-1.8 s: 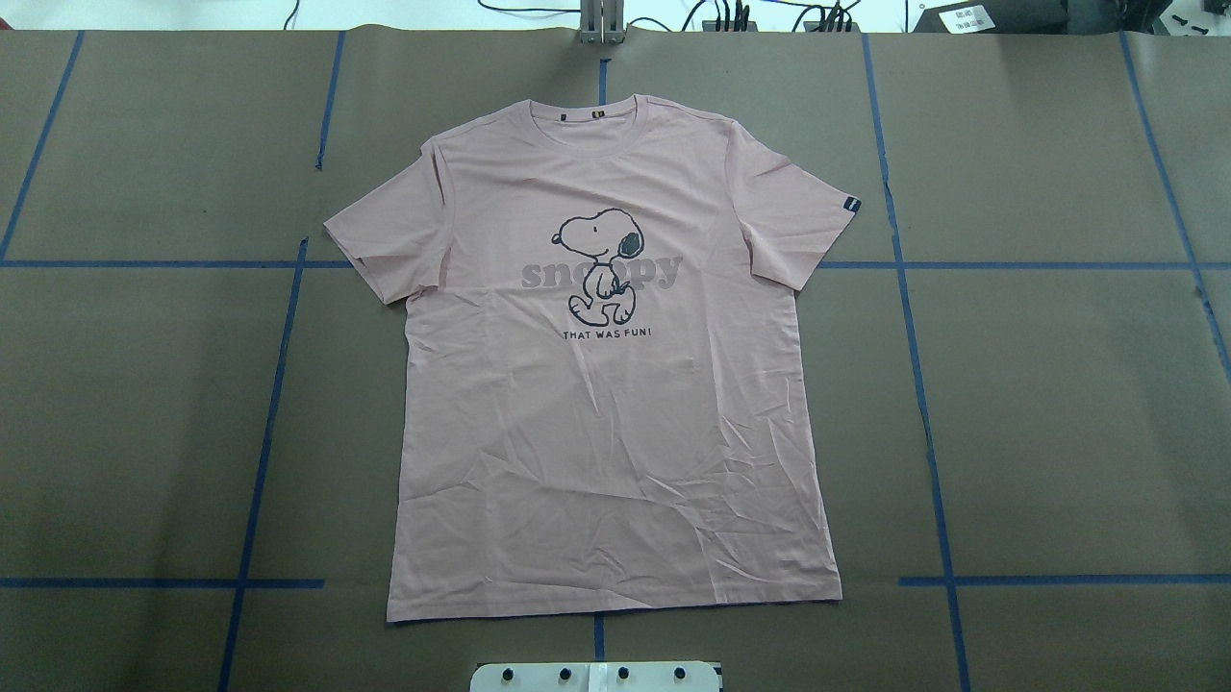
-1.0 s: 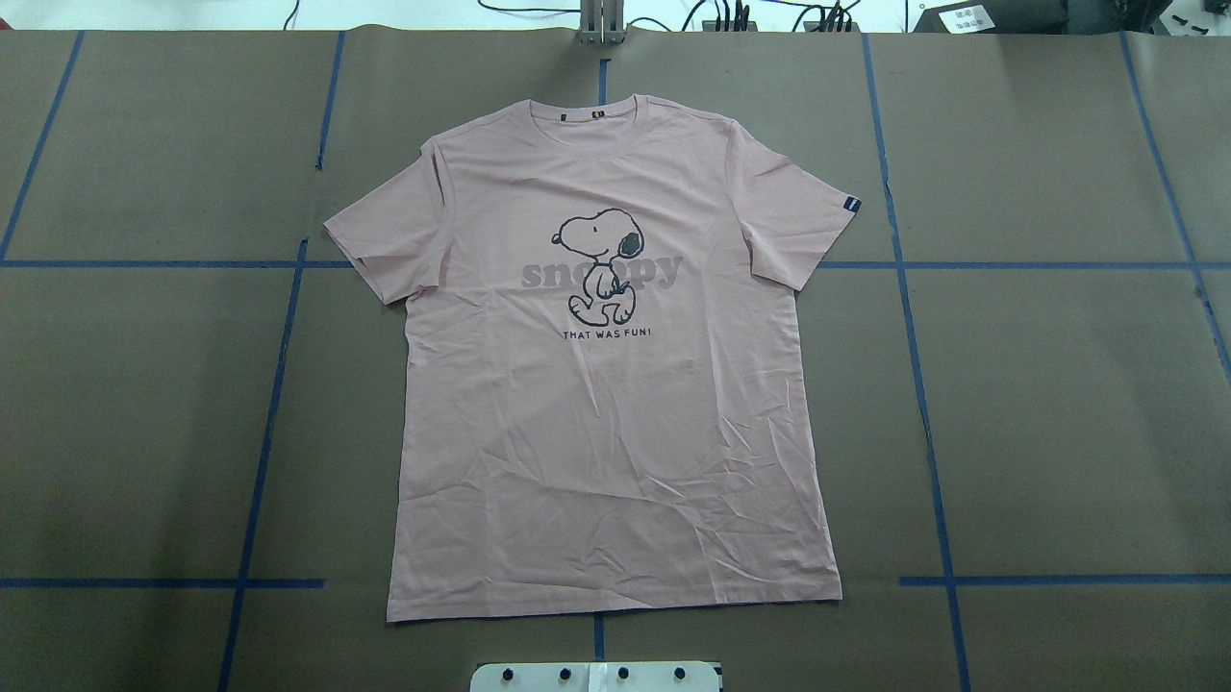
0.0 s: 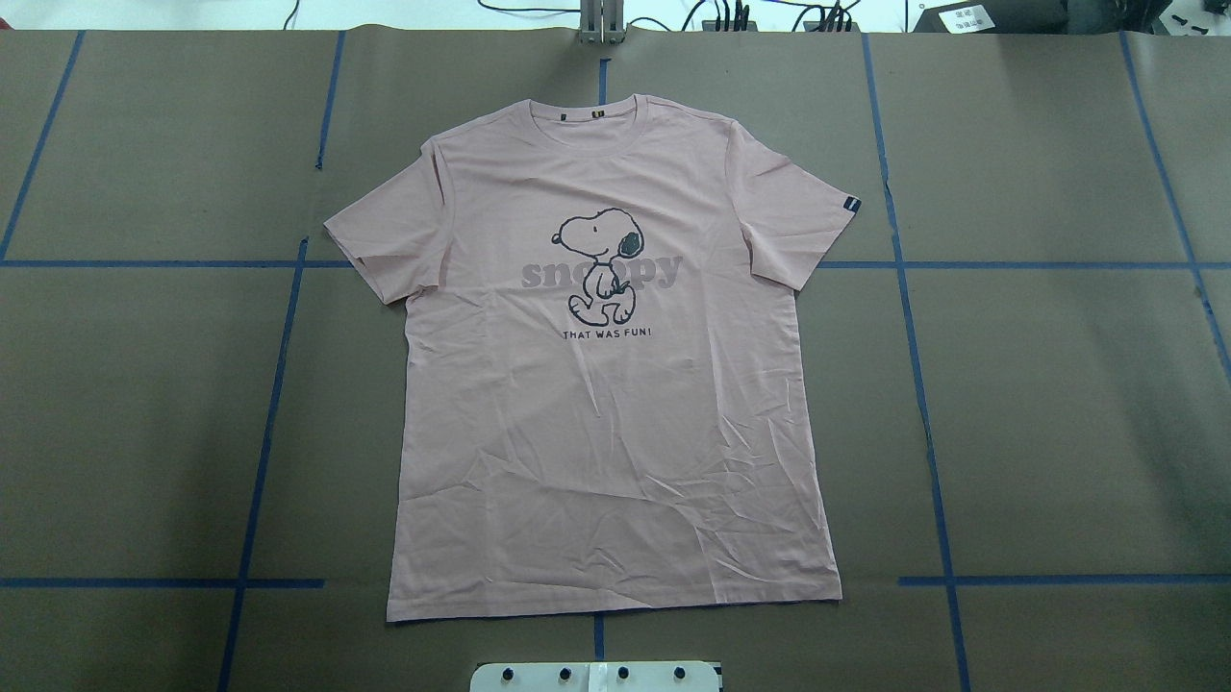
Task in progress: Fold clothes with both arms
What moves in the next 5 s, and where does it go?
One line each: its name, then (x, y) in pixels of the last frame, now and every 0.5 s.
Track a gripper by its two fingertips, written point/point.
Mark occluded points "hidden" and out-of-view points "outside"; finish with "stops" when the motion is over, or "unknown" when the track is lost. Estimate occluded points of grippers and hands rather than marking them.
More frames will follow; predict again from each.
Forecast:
robot's right gripper: outside outside (1033, 93)/(1099, 82) (878, 139)/(946, 134) (834, 183)/(891, 182) (824, 193)/(872, 193) (826, 201)/(871, 200) (830, 205)/(867, 204) (842, 201)/(843, 201) (805, 177)/(806, 177) (726, 176)/(727, 176)

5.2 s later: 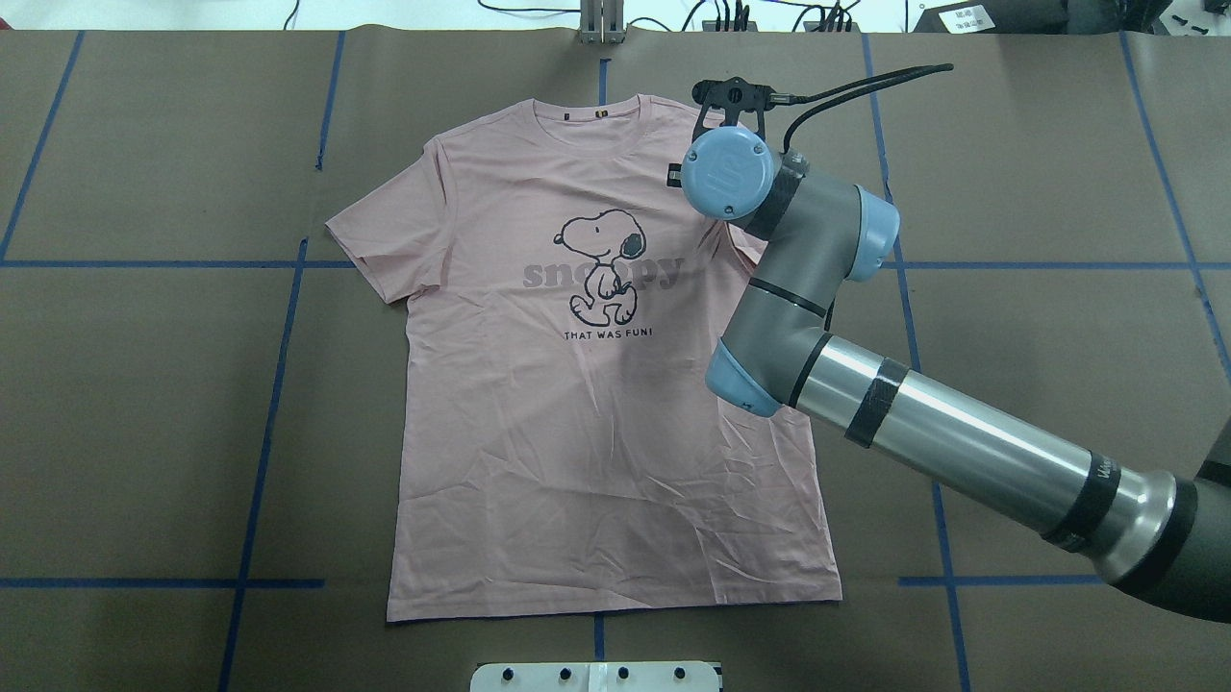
robot's left gripper: outside outside outside/(56, 129) (193, 146)/(243, 155) (310, 187)/(349, 190) (324, 207)/(360, 210) (327, 214)/(360, 216) (328, 221)/(356, 223) (343, 221)/(343, 221) (380, 198)/(381, 198) (462, 183)/(463, 183)
robot's right gripper: (718, 183)/(720, 183) (682, 175)/(716, 178) (739, 110)/(810, 107) (946, 69)/(1012, 54) (1035, 79)/(1099, 59) (1039, 80)/(1103, 61) stops

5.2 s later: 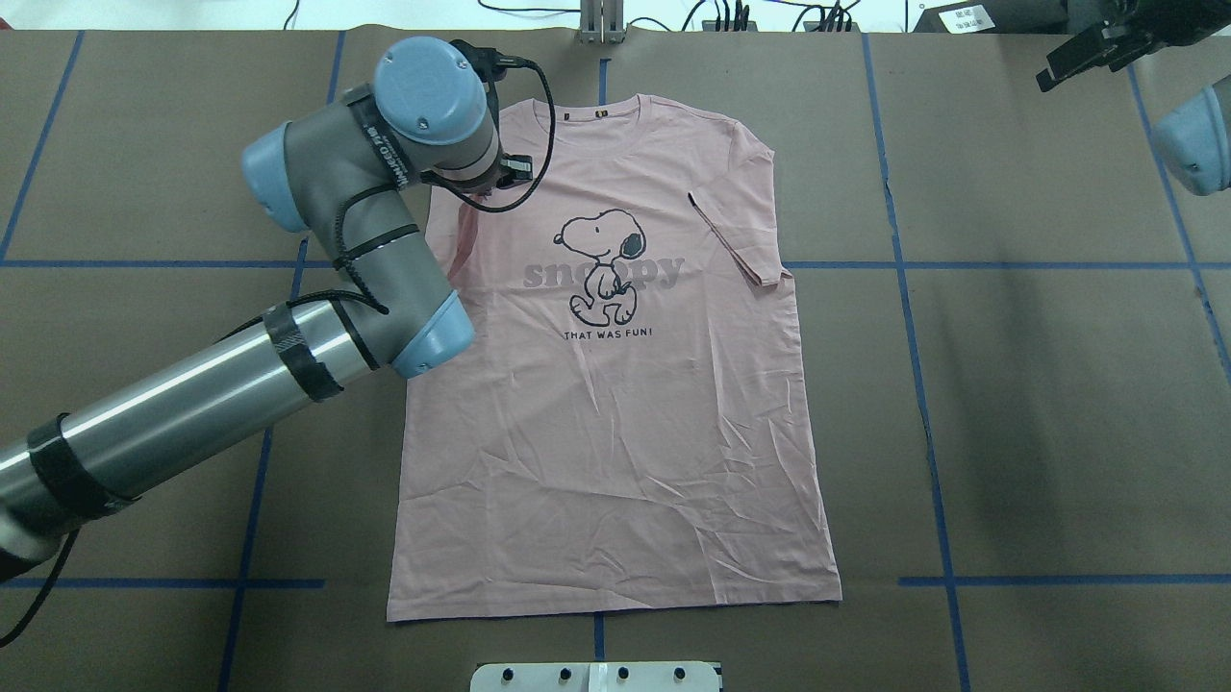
robot's left gripper: (485, 187)/(486, 187) (484, 188)/(505, 191) (438, 203)/(510, 215) (427, 276)/(502, 288) (415, 428)/(492, 429) (397, 581)/(460, 573) (388, 617)/(444, 609) (388, 618)/(441, 611) (386, 617)/(438, 610) (388, 614)/(435, 607) (396, 606)/(424, 602)
robot's right gripper: (1042, 85)/(1107, 65) (1038, 81)/(1103, 62) (973, 115)/(1042, 105) (864, 281)/(938, 277) (810, 457)/(888, 453) (798, 516)/(876, 511) stops

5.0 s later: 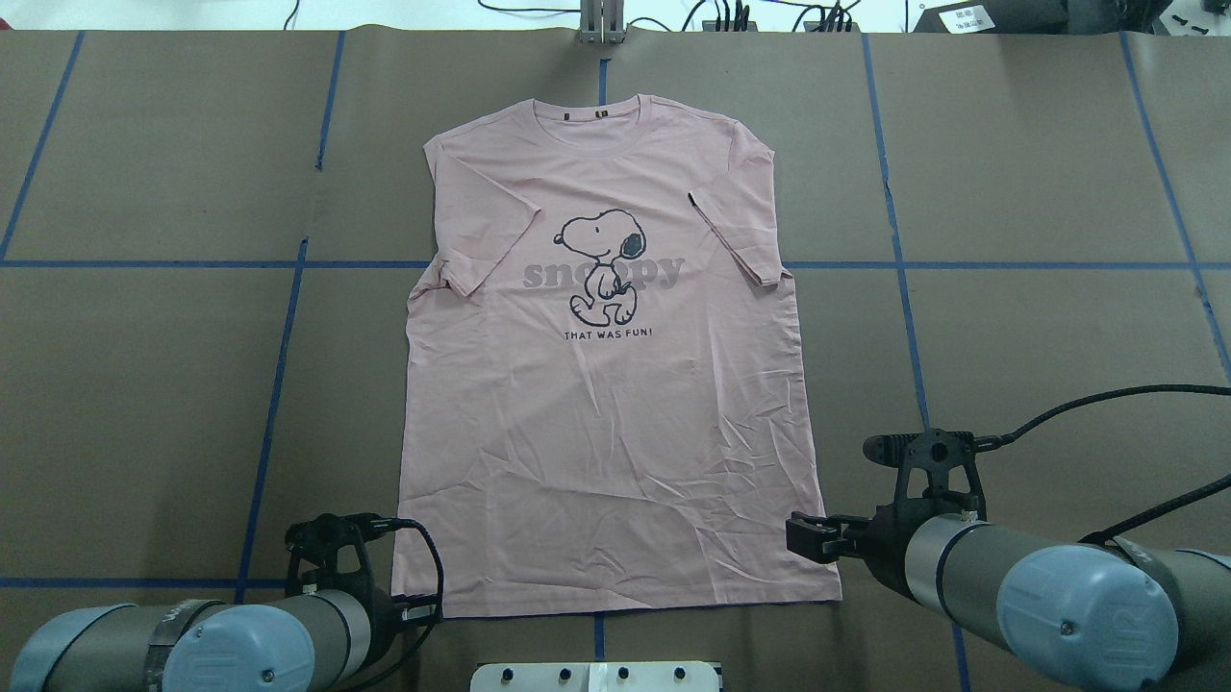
pink Snoopy t-shirt: (608, 367) (608, 367) (608, 367) (608, 366) (608, 365) (608, 365) (608, 365) (608, 365) (608, 365) (603, 381) (588, 416)
robot's left gripper: (396, 605)/(424, 601) (409, 602)/(412, 601) (410, 596)/(412, 596) (410, 581)/(411, 580) (408, 568)/(409, 567) (409, 564)/(411, 564) (409, 563)/(411, 562) (409, 562)/(411, 562) (412, 561)/(413, 561) (390, 578)/(391, 578) (325, 612)/(327, 612)
robot's right gripper: (795, 521)/(873, 515) (796, 521)/(874, 515) (800, 529)/(878, 523) (807, 564)/(873, 564) (812, 593)/(863, 596) (812, 594)/(855, 596) (812, 594)/(849, 596) (815, 590)/(837, 592) (827, 579)/(828, 579) (840, 569)/(840, 569) (875, 582)/(875, 582)

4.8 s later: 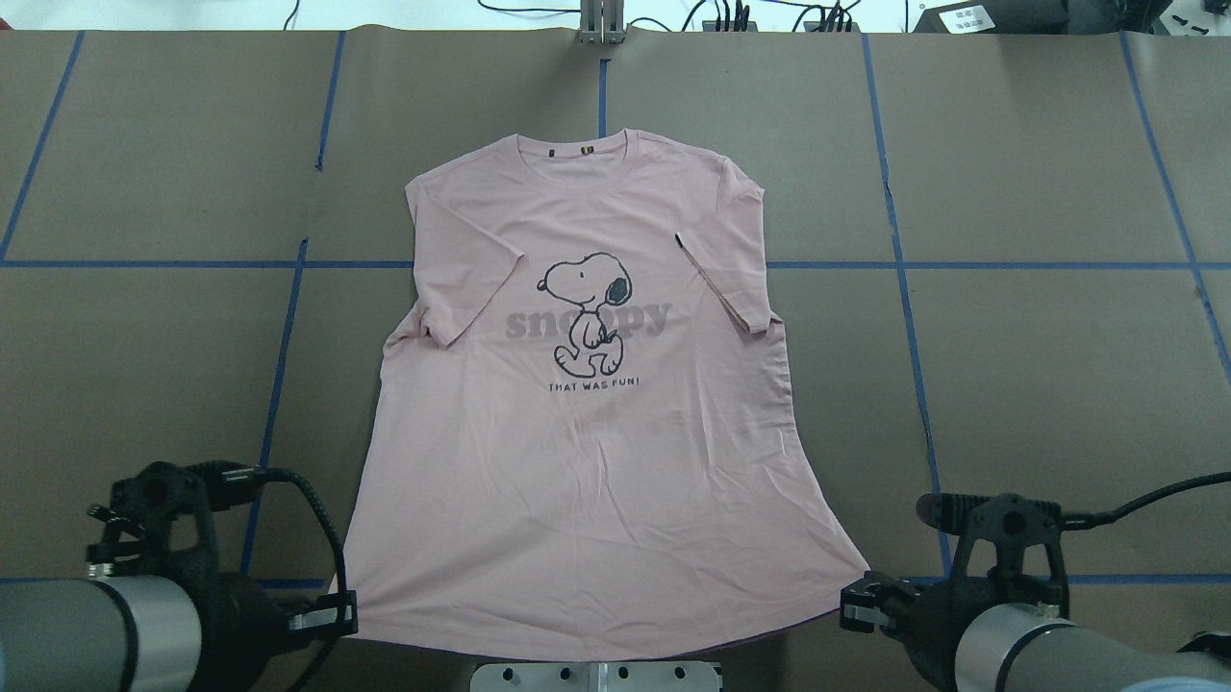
pink Snoopy t-shirt: (592, 411) (584, 422) (580, 388) (577, 350) (575, 318) (574, 311) stops
robot's left gripper: (345, 608)/(347, 608) (349, 553)/(351, 553) (373, 361)/(375, 361) (375, 254)/(377, 254) (381, 195)/(382, 195) (360, 149)/(394, 156) (324, 166)/(391, 182) (302, 272)/(369, 287) (361, 378)/(410, 381) (374, 394)/(414, 397) (394, 403)/(395, 403)
robot's right gripper: (865, 581)/(865, 581) (847, 541)/(848, 541) (794, 371)/(795, 371) (769, 242)/(769, 242) (742, 187)/(743, 187) (749, 149)/(770, 149) (725, 145)/(794, 143) (731, 149)/(802, 147) stops

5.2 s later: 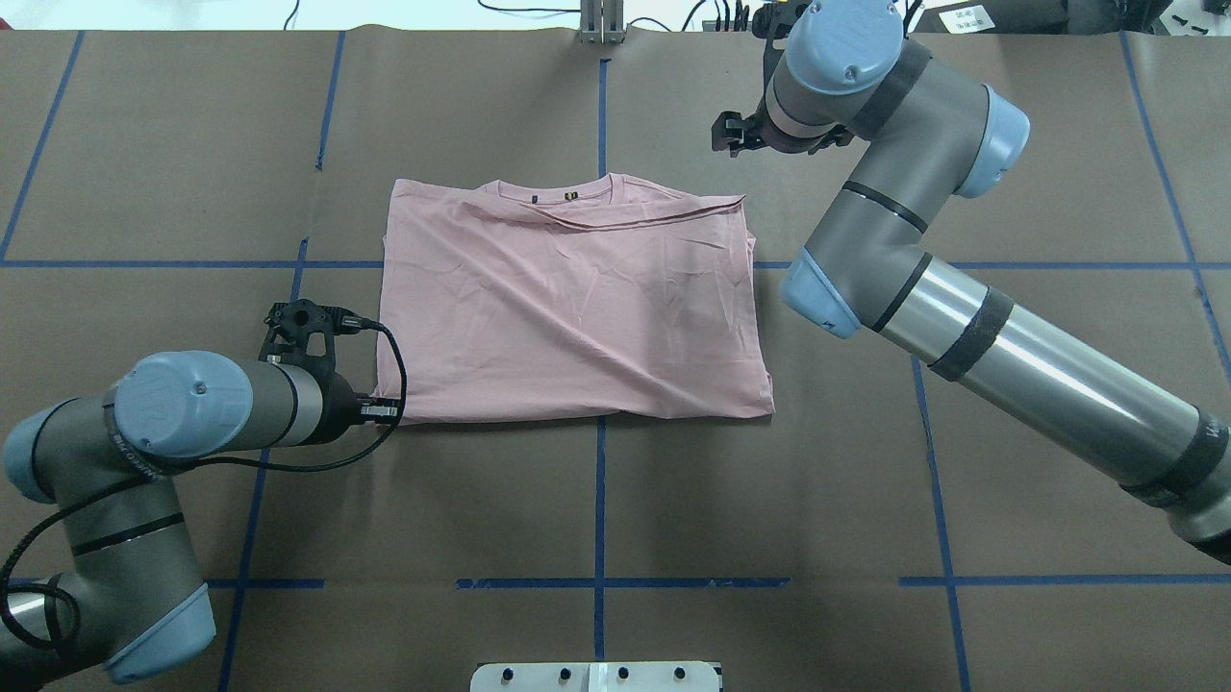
pink Snoopy t-shirt: (571, 304) (531, 280) (491, 257) (458, 237) stops
robot's left gripper: (382, 406)/(383, 406) (304, 328)/(305, 328) (299, 154)/(300, 154) (325, 79)/(328, 80) (295, 67)/(349, 88) (284, 68)/(346, 93) (287, 69)/(349, 93) (286, 73)/(348, 97) (282, 78)/(344, 102) stops
robot's right gripper: (735, 150)/(806, 148) (737, 151)/(808, 149) (738, 151)/(809, 149) (735, 148)/(806, 147) (686, 161)/(755, 165) (588, 216)/(647, 224) (560, 266)/(608, 270) (559, 285)/(599, 289) (561, 295)/(596, 299) stops

